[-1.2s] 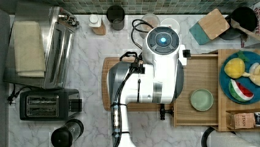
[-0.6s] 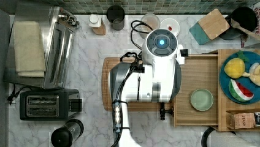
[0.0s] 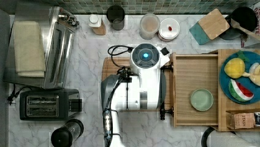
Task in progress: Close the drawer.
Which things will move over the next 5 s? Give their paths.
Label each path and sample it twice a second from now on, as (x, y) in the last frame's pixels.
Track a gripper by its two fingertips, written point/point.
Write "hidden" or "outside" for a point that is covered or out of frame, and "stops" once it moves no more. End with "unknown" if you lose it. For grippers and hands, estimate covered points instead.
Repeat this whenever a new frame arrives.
wooden drawer with black handle: (195, 89) (195, 89) (195, 89) (195, 89) (195, 89) (199, 89) (208, 89) (224, 89) (234, 89) (238, 89) (238, 89)
small green bowl: (201, 100) (201, 100) (201, 100) (201, 100) (201, 100) (204, 100) (213, 100) hidden hidden hidden hidden
gripper: (145, 76)/(141, 75) (142, 71)/(138, 71) (143, 67)/(139, 68) (141, 75)/(138, 75) (144, 86)/(141, 86) (157, 85)/(154, 85) (172, 86)/(168, 86) (188, 87)/(185, 87) (203, 87)/(200, 87) stops

